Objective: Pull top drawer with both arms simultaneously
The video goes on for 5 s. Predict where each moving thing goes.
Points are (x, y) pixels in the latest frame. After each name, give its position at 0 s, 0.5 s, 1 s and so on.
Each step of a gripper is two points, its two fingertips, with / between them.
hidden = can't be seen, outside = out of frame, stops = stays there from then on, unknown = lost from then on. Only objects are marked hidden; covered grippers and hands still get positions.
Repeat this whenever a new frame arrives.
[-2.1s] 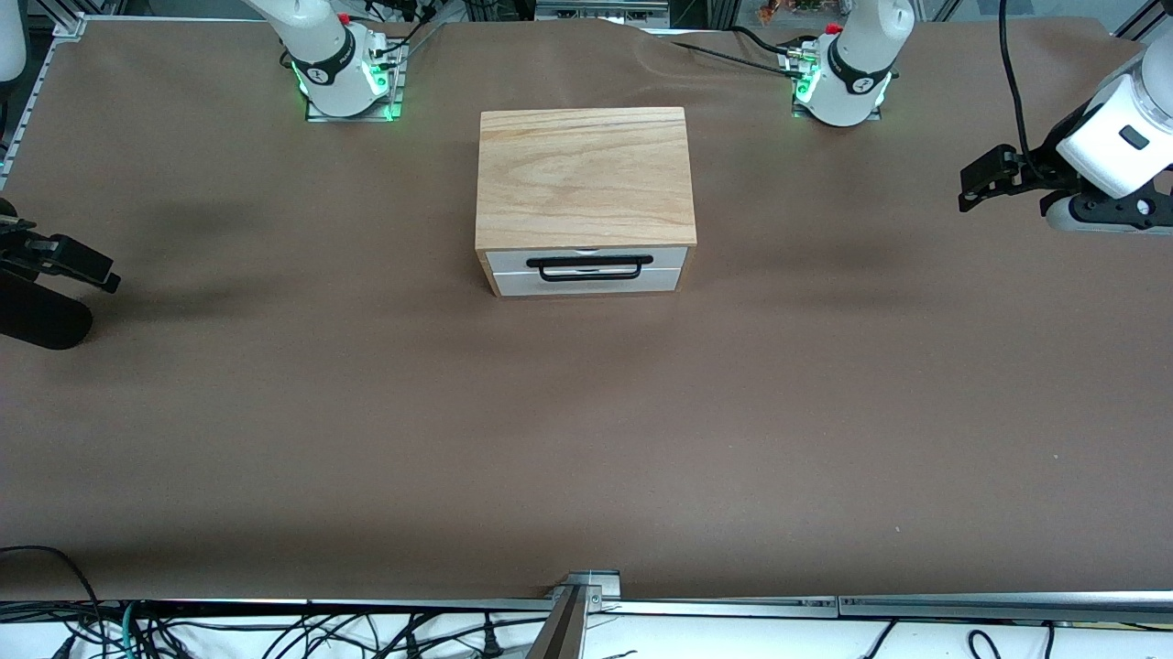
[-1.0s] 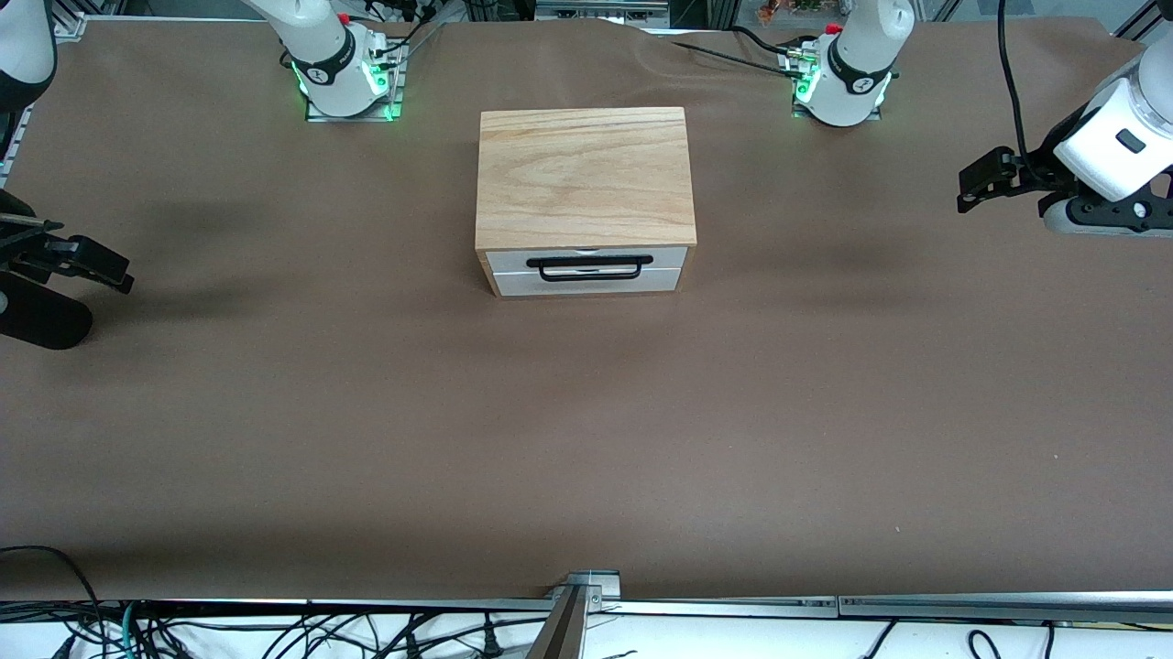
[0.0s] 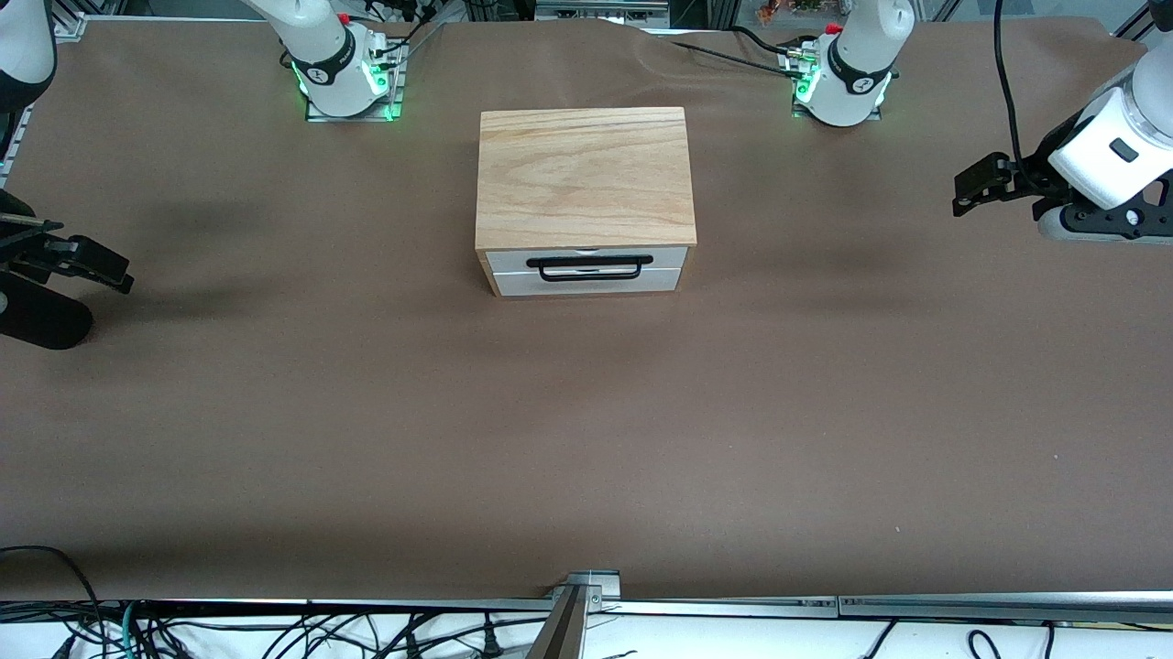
robot's left gripper: (958, 207)/(1031, 211) (957, 207)/(1031, 211) (957, 208)/(1029, 211) (943, 234)/(1013, 238) (879, 281)/(936, 284) (788, 292)/(832, 294) (717, 288)/(740, 301) (672, 266)/(680, 291) (647, 257)/(650, 288) (629, 255)/(630, 283) (619, 261)/(620, 278)
robot's right gripper: (51, 277)/(125, 286) (51, 277)/(125, 286) (52, 277)/(126, 286) (165, 294)/(226, 298) (325, 304)/(350, 302) (410, 324)/(414, 316) (486, 315)/(485, 301) (526, 304)/(522, 284) (548, 288)/(544, 263) (558, 284)/(556, 265) (566, 281)/(565, 268)

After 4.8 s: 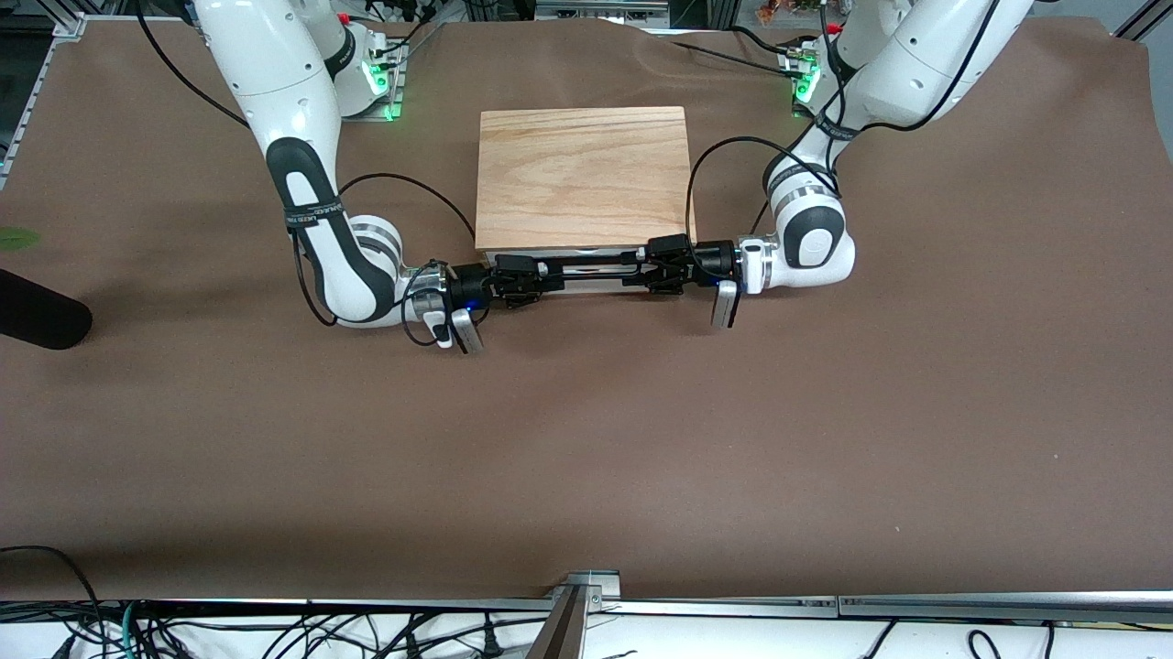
white-fronted wooden drawer with black handle: (586, 207) (586, 207) (586, 207) (586, 207) (586, 208) (586, 209) (586, 211) (586, 214) (586, 223) (587, 236) (587, 245)
robot's left gripper: (621, 259)/(622, 279) (618, 263)/(619, 275) (618, 266)/(619, 274) (618, 266)/(618, 271) (618, 266)/(618, 271) (618, 266)/(618, 271) (618, 267)/(618, 271) (618, 271)/(618, 274) (619, 279)/(619, 282) (620, 295)/(620, 298) (620, 306)/(620, 308)
robot's right gripper: (566, 281)/(564, 267) (565, 282)/(564, 270) (565, 282)/(564, 273) (566, 281)/(565, 272) (567, 278)/(566, 272) (567, 278)/(566, 272) (567, 279)/(566, 274) (567, 284)/(567, 279) (568, 292)/(567, 287) (568, 309)/(568, 304) (569, 320)/(568, 316)

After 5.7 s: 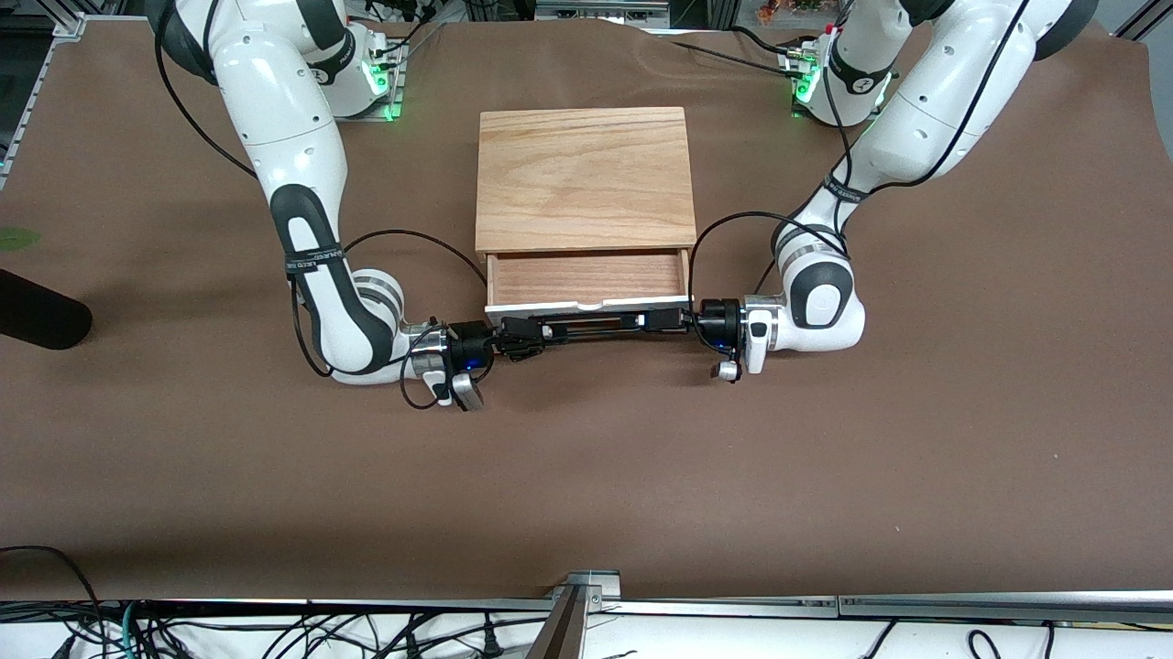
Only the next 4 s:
robot's left gripper: (621, 321)/(621, 322) (621, 323)/(622, 325) (630, 325)/(631, 327) (657, 329)/(662, 331) (728, 327)/(743, 335) (831, 276)/(875, 294) (911, 208)/(974, 230) (998, 163)/(1080, 183) (1000, 166)/(1082, 179)
robot's right gripper: (569, 335)/(569, 331) (570, 338)/(569, 334) (531, 391)/(531, 375) (420, 398)/(442, 381) (292, 382)/(337, 369) (165, 355)/(229, 343) outside/(77, 296) (68, 238)/(139, 242) (77, 239)/(145, 243)

